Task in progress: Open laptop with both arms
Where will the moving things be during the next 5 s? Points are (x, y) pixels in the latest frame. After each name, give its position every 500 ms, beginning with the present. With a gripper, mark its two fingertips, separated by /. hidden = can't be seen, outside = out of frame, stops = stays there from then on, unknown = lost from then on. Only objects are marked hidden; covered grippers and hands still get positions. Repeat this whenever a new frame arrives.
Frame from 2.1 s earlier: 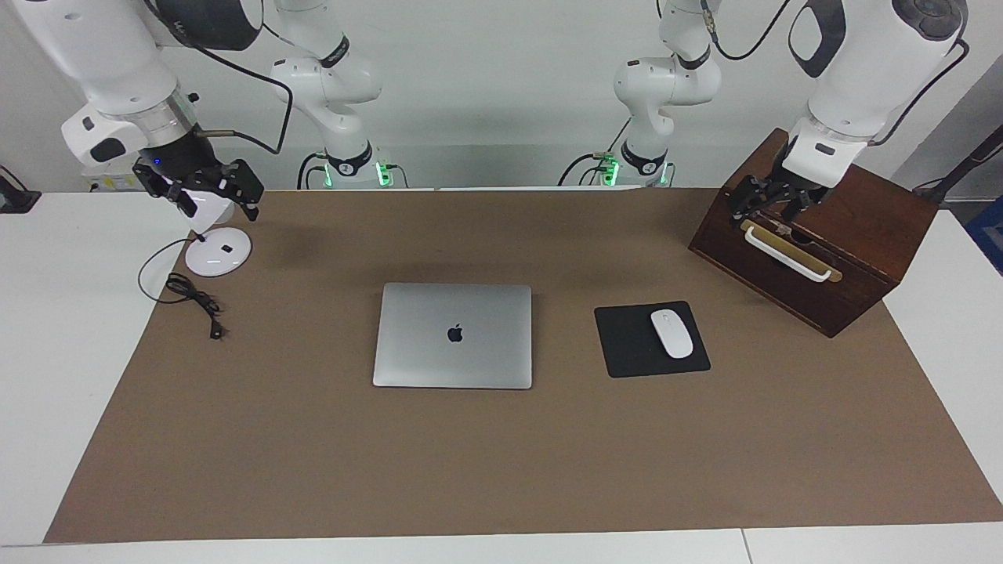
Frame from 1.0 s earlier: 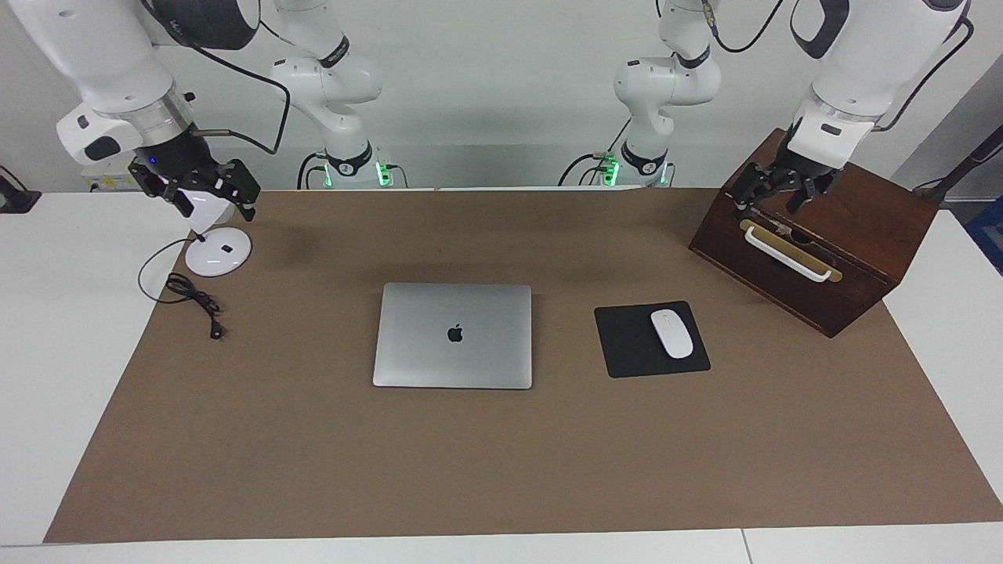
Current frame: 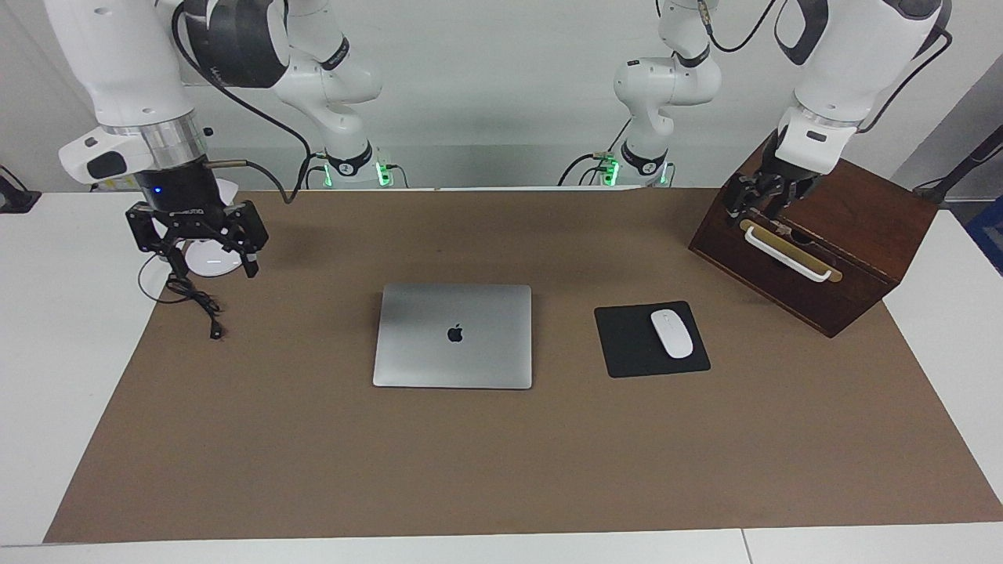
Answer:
robot's left gripper: (729, 225)/(759, 217) (707, 228)/(707, 228) (663, 242)/(663, 242) (628, 252)/(628, 252) (587, 272)/(587, 271) (568, 279)/(568, 279) (552, 284)/(552, 284) (528, 292)/(528, 291) (526, 295)/(526, 295) (523, 300)/(523, 299) (520, 305)/(520, 304)
robot's right gripper: (190, 281)/(254, 279) (253, 319)/(308, 310) (382, 331)/(414, 326) (423, 331)/(442, 330) (425, 297)/(440, 297) (455, 267)/(469, 268) (450, 264)/(462, 266) (443, 262)/(454, 266) stops

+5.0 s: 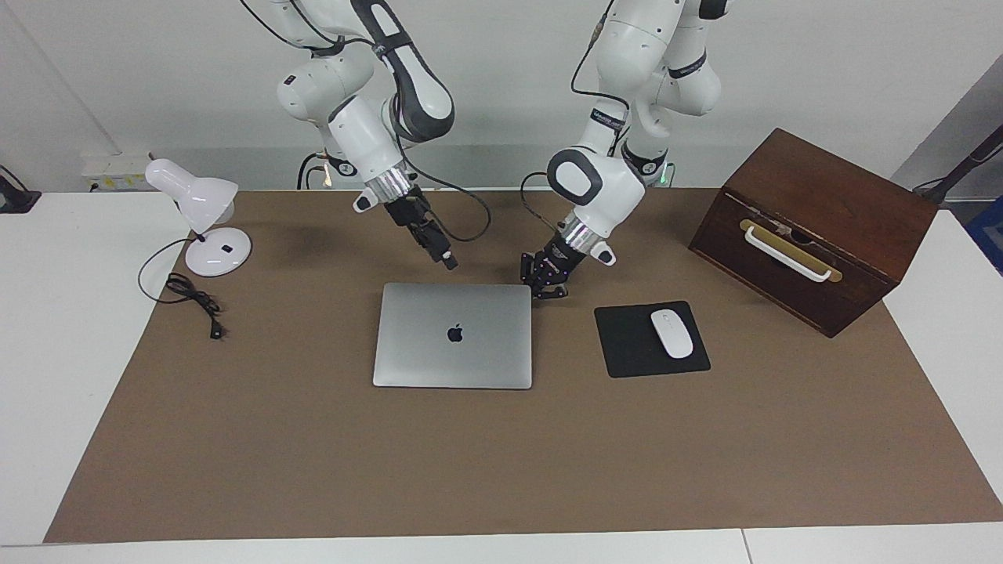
robot's right gripper: (440, 261)/(453, 267) (438, 266)/(452, 274) (437, 271)/(452, 280) (434, 281)/(447, 291) (431, 285)/(444, 295) (437, 288)/(451, 297) (447, 297)/(462, 303) (454, 306)/(469, 311) (448, 324)/(460, 328) (442, 335)/(453, 339) (439, 354)/(451, 360)

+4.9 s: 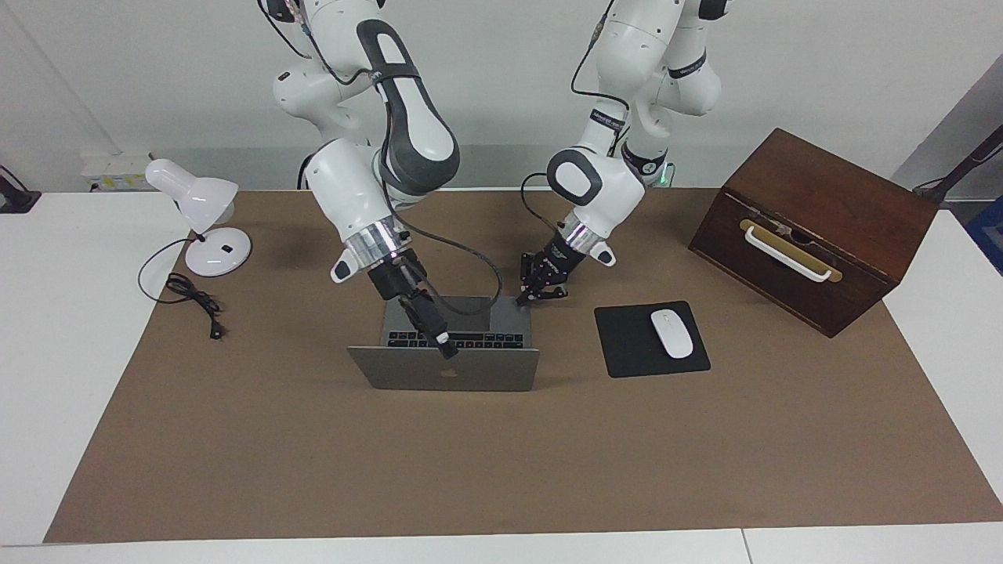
robot's left gripper: (520, 305)/(519, 305) (520, 305)/(519, 305) (520, 305)/(519, 305) (520, 305)/(519, 305) (522, 310)/(522, 310) (539, 320)/(538, 320) (570, 326)/(570, 326) (613, 342)/(612, 341) (625, 347)/(625, 347) (638, 334)/(638, 334) (675, 304)/(675, 304)
robot's right gripper: (439, 352)/(451, 357) (437, 365)/(448, 370) (454, 358)/(467, 363) (494, 319)/(500, 328) (498, 282)/(497, 286) (441, 280)/(457, 277) (379, 288)/(412, 283) (305, 286)/(349, 280) (256, 253)/(307, 247) (219, 232)/(275, 229) (207, 211)/(266, 208)

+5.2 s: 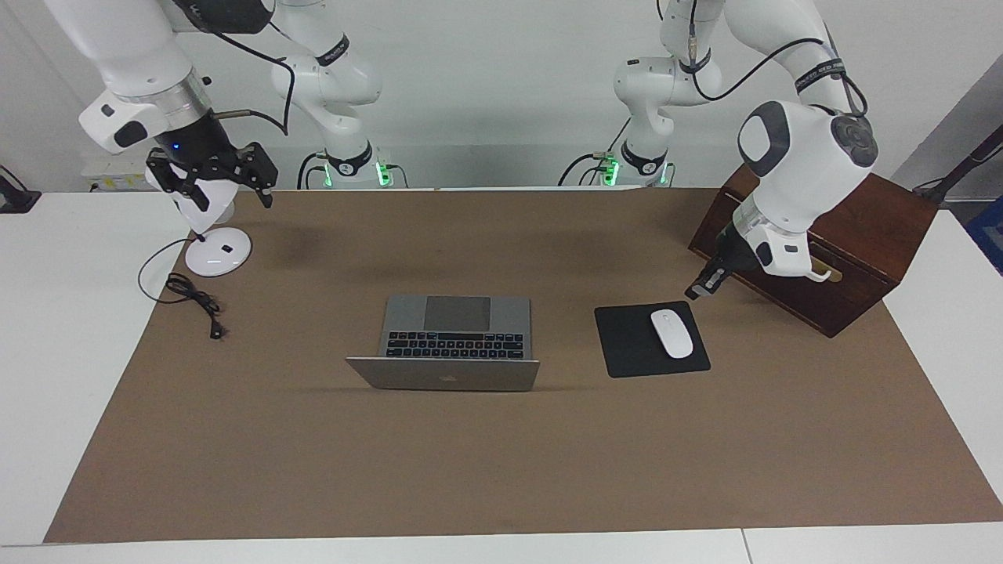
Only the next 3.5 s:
robot's left gripper: (692, 295)/(694, 292) (716, 256)/(739, 236) (734, 235)/(764, 214) (734, 223)/(772, 207) (730, 229)/(768, 213) (728, 237)/(767, 221) (734, 226)/(777, 213) (734, 229)/(777, 217)

